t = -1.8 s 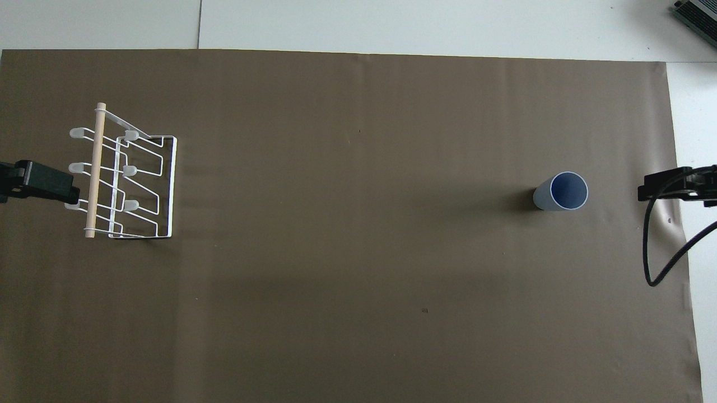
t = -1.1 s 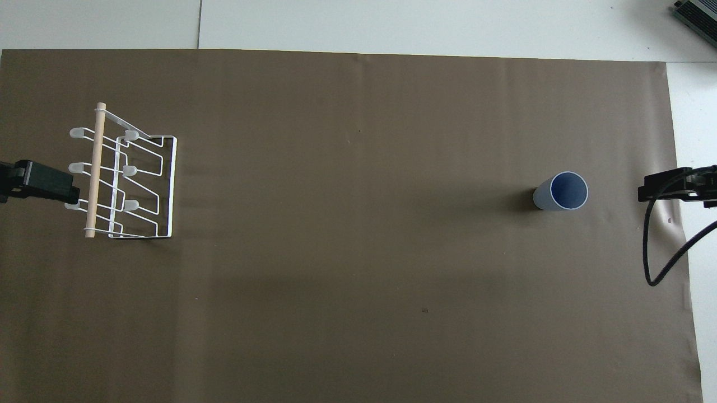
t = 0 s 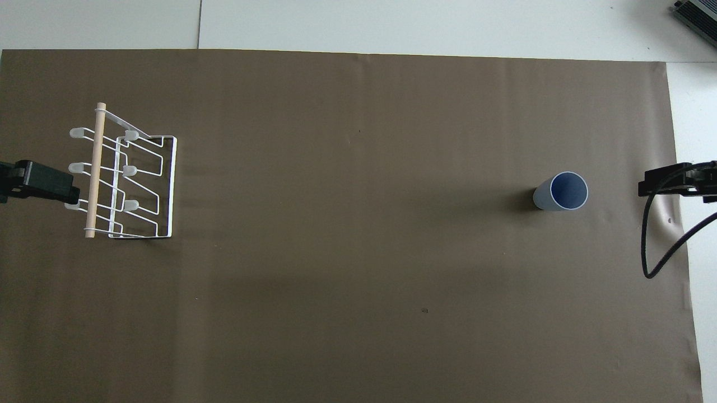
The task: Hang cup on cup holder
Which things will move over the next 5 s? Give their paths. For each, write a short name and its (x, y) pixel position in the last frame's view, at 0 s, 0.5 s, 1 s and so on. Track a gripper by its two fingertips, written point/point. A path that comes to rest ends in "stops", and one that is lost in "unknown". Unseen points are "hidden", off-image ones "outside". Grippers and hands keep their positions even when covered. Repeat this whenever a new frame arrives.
blue cup: (560, 191) (560, 191) (560, 191) (560, 191) (560, 191) (560, 191) (558, 189) (555, 185) (524, 176) (493, 175) (460, 185)
robot's left gripper: (71, 195)/(5, 195) (71, 195)/(5, 195) (71, 195)/(5, 195) (71, 195)/(5, 195) (71, 195)/(5, 195) (80, 197)/(14, 196) (80, 197)/(15, 196) (90, 191)/(27, 189) (87, 194)/(23, 192) (92, 194)/(29, 192) (133, 172)/(82, 197)
robot's right gripper: (703, 195)/(643, 189) (680, 176)/(625, 174) (629, 166)/(584, 171) (615, 180)/(573, 185) (611, 183)/(570, 189) (598, 185)/(566, 188) (585, 185)/(572, 186) (577, 183)/(575, 184) (551, 171)/(550, 171) (514, 175)/(513, 175) (485, 181)/(485, 181)

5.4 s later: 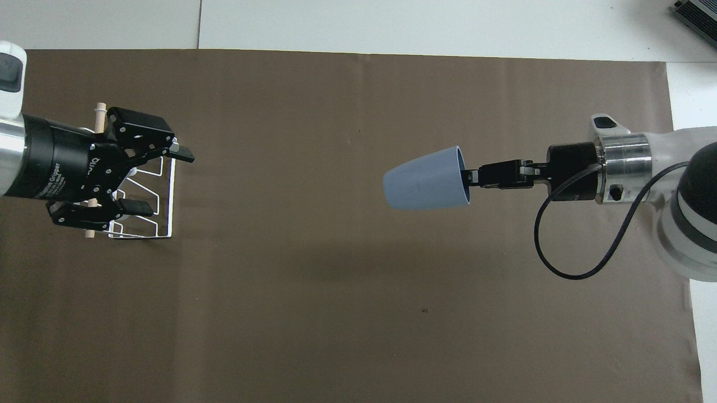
blue cup: (429, 180) (385, 182) (344, 170) (340, 167) (342, 166) (342, 166) (343, 164) (344, 163) (342, 161) (332, 153) (308, 151)
robot's left gripper: (188, 155)/(151, 206) (242, 122)/(231, 191) (277, 113)/(279, 185) (284, 118)/(291, 184) (311, 131)/(318, 192) (317, 135)/(324, 196) (318, 138)/(325, 187) (319, 139)/(325, 186) (318, 137)/(325, 185) (311, 131)/(319, 179) (281, 127)/(289, 174)
robot's right gripper: (448, 179)/(447, 179) (405, 184)/(405, 184) (364, 174)/(364, 173) (364, 172)/(365, 172) (365, 172)/(365, 172) (365, 172)/(365, 172) (366, 171)/(366, 170) (366, 171)/(367, 170) (366, 171)/(366, 169) (367, 176)/(371, 165) (384, 168)/(389, 157)

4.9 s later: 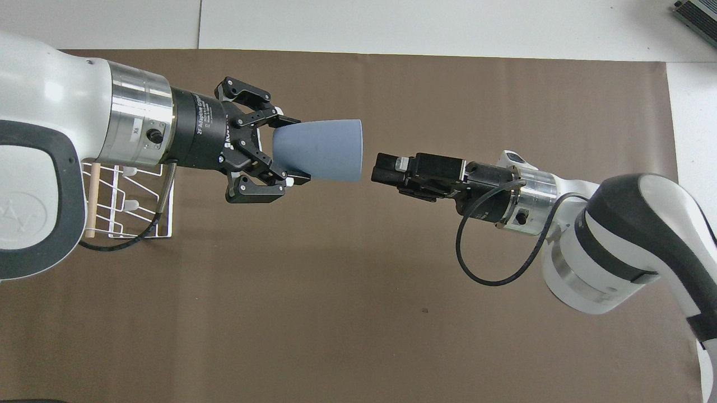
blue cup: (319, 150) (282, 154) (245, 175) (208, 181) (178, 168) (134, 143) (131, 134) (134, 132) (132, 135) (138, 145) (140, 149)
robot's left gripper: (295, 127)/(303, 174) (258, 127)/(262, 174) (227, 151)/(220, 194) (195, 150)/(181, 190) (162, 139)/(146, 177) (113, 113)/(93, 149) (113, 104)/(89, 136) (119, 103)/(96, 134) (117, 106)/(95, 137) (123, 118)/(101, 148) (127, 124)/(105, 153)
robot's right gripper: (374, 172)/(378, 161) (424, 174)/(424, 164) (496, 179)/(482, 176) (549, 169)/(514, 168) (596, 167)/(549, 168) (656, 182)/(599, 179) (692, 199)/(634, 186) (701, 198)/(638, 187) (694, 200)/(632, 190) stops

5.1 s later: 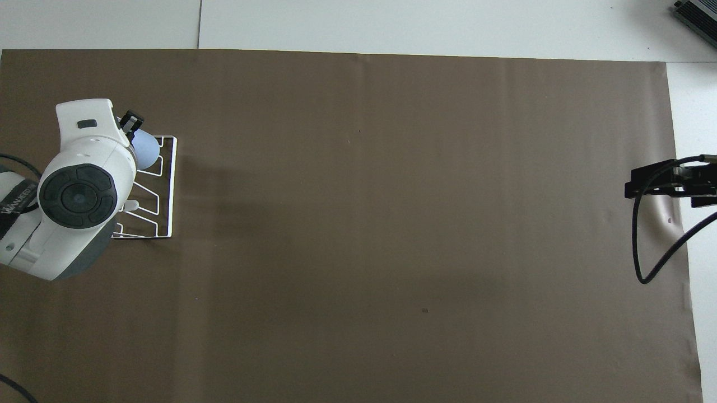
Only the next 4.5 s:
robot's left gripper: (127, 124)/(106, 153) (125, 124)/(104, 153) (123, 122)/(101, 153) (119, 116)/(95, 152) (118, 110)/(88, 150) (110, 101)/(75, 142) (108, 125)/(49, 143) (88, 150)/(24, 153) (85, 176)/(22, 170) (81, 183)/(16, 174)
robot's right gripper: (692, 200)/(630, 190) (692, 199)/(630, 190) (693, 199)/(632, 190) (696, 200)/(634, 190) (697, 200)/(635, 190) (702, 199)/(639, 189) (710, 203)/(646, 194) (707, 204)/(644, 194) (702, 205)/(639, 196) (695, 207)/(634, 198)

